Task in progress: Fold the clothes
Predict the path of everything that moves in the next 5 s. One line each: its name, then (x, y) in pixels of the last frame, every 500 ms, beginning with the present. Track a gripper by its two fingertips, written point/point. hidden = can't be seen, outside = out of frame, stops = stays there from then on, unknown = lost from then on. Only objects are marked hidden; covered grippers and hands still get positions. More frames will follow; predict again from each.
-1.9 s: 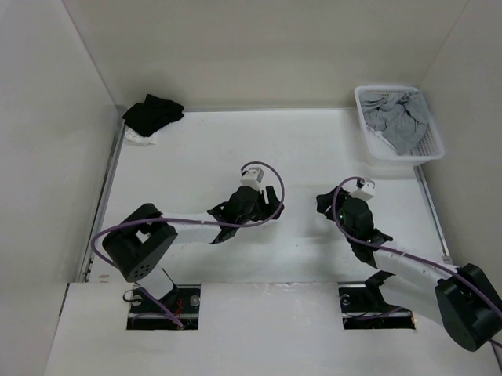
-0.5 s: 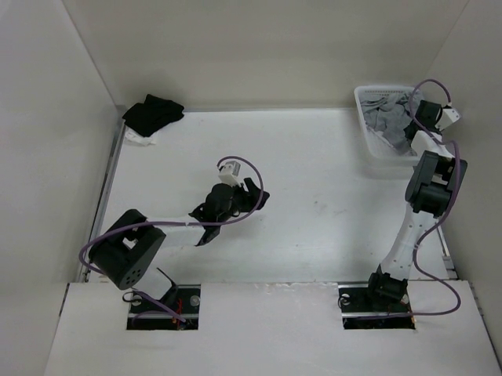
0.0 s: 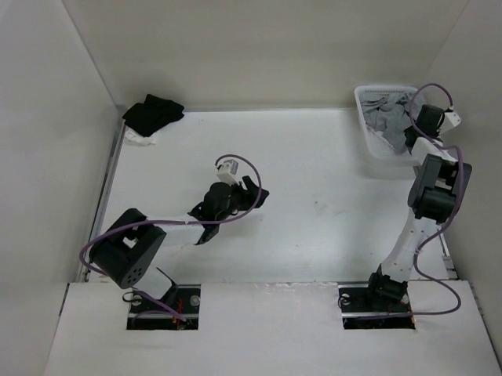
grey tank top: (397, 119) (391, 104) (340, 162) (289, 222) (278, 237) (279, 237) (276, 220) (264, 185) (252, 192) (246, 195) (246, 193)
robot's left gripper: (255, 192)/(268, 192) (245, 193)/(257, 191) (213, 177)/(224, 172) (201, 195)/(209, 190) (206, 222)/(218, 217) (211, 220)/(224, 215) (218, 219)/(220, 218) (214, 103)/(216, 102) (180, 77)/(183, 76) (191, 195)/(204, 191) (183, 219)/(193, 214)
robot's right gripper: (415, 133)/(415, 133) (428, 47)/(428, 47) (329, 99)/(329, 99) (272, 220)/(274, 220) (257, 249)/(267, 246) (250, 257)/(259, 255) (254, 254)/(254, 254) (303, 87)/(303, 87) (325, 76)/(325, 76) (291, 232)/(291, 232) (294, 222)/(294, 222)

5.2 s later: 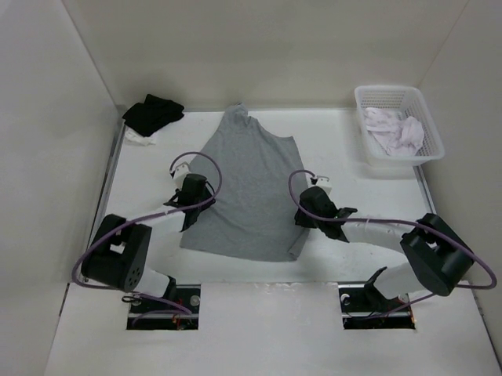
robot's left gripper: (201, 201)/(209, 196) (199, 189)/(211, 181) (179, 219)/(188, 212) (170, 236)/(180, 227) (170, 224)/(178, 218) (175, 225)/(183, 219) (180, 225)/(182, 224) (196, 216)/(199, 215) (202, 213)/(205, 212) stops
robot's right gripper: (296, 216)/(301, 217) (300, 192)/(300, 192) (311, 169)/(313, 171) (291, 180)/(294, 182) (277, 185)/(280, 187) (278, 182)/(281, 183) (281, 175)/(286, 177) (294, 234)/(297, 235) (292, 246)/(297, 248) (289, 247)/(293, 250) (288, 247)/(289, 248)

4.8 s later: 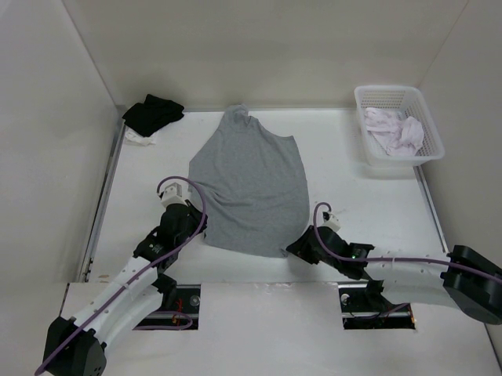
grey tank top: (250, 186) (250, 186) (250, 186) (252, 178) (257, 166) (251, 149) (249, 109) (247, 69) (241, 152) (238, 202) (239, 185)
robot's left gripper: (203, 216)/(205, 215) (203, 216)/(205, 215) (203, 216)/(206, 215) (197, 196)/(200, 195) (108, 131)/(109, 130) (124, 113)/(126, 112) (149, 48)/(151, 46) (117, 40)/(119, 38) (157, 183)/(159, 182) (163, 206)/(164, 204) (166, 141)/(168, 139)
robot's right gripper: (288, 248)/(290, 249) (289, 245)/(289, 245) (289, 247)/(291, 248) (298, 219)/(298, 219) (398, 124)/(398, 124) (367, 109)/(367, 109) (336, 18)/(336, 18) (368, 19)/(368, 19) (313, 212)/(313, 212) (301, 253)/(301, 253) (310, 140)/(310, 140)

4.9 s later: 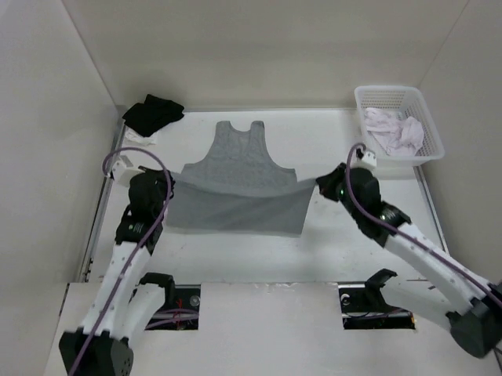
grey tank top: (239, 188) (239, 169) (239, 164) (239, 164) (239, 164) (239, 164) (247, 172) (243, 225) (245, 225) (250, 194) (251, 177)
robot's left gripper: (165, 172)/(166, 170) (173, 124)/(180, 116) (177, 179)/(184, 171) (175, 205)/(181, 195) (177, 201)/(180, 197) (178, 199)/(180, 197) (180, 169)/(181, 167) (142, 177)/(143, 177) (180, 184)/(182, 183) (184, 137)/(186, 136) (180, 151)/(181, 149)
robot's right gripper: (317, 178)/(317, 178) (295, 112)/(301, 116) (301, 166)/(301, 166) (299, 199)/(305, 202) (298, 196)/(304, 201) (299, 195)/(300, 195) (311, 184)/(311, 184) (373, 194)/(373, 194) (312, 187)/(312, 187) (313, 142)/(313, 142) (320, 150)/(320, 150)

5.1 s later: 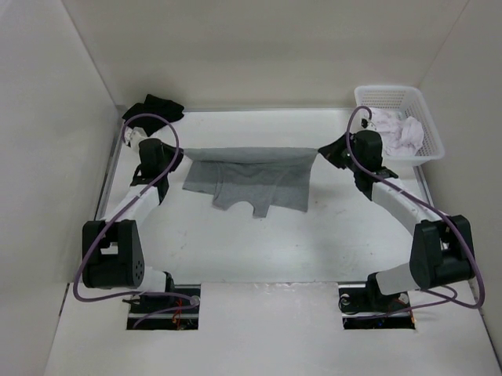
grey tank top: (251, 177) (249, 181) (249, 184) (250, 187) (250, 189) (253, 200) (256, 201) (234, 198) (230, 199) stops
robot's left gripper: (180, 151)/(181, 149) (178, 157)/(179, 155) (177, 182)/(178, 180) (217, 166)/(220, 162) (254, 199)/(258, 196) (257, 212)/(262, 209) (220, 196)/(225, 192) (191, 197)/(196, 193) (196, 199)/(201, 193) (211, 199)/(217, 193) (188, 196)/(196, 188)
robot's right gripper: (320, 149)/(320, 149) (316, 174)/(316, 174) (313, 208)/(313, 208) (313, 202)/(320, 206) (309, 199)/(312, 202) (316, 204)/(316, 204) (287, 180)/(287, 180) (211, 177)/(212, 176) (238, 199)/(238, 199) (243, 212)/(243, 212) (259, 200)/(267, 200)

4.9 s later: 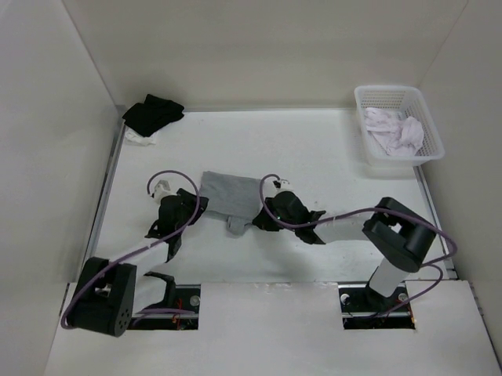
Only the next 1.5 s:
robot's left gripper: (200, 205)/(206, 198) (165, 197)/(177, 185) (153, 214)/(164, 199) (159, 214)/(171, 199)
robot's right gripper: (253, 221)/(255, 221) (290, 167)/(303, 169) (307, 180)/(321, 186) (306, 181)/(320, 188)

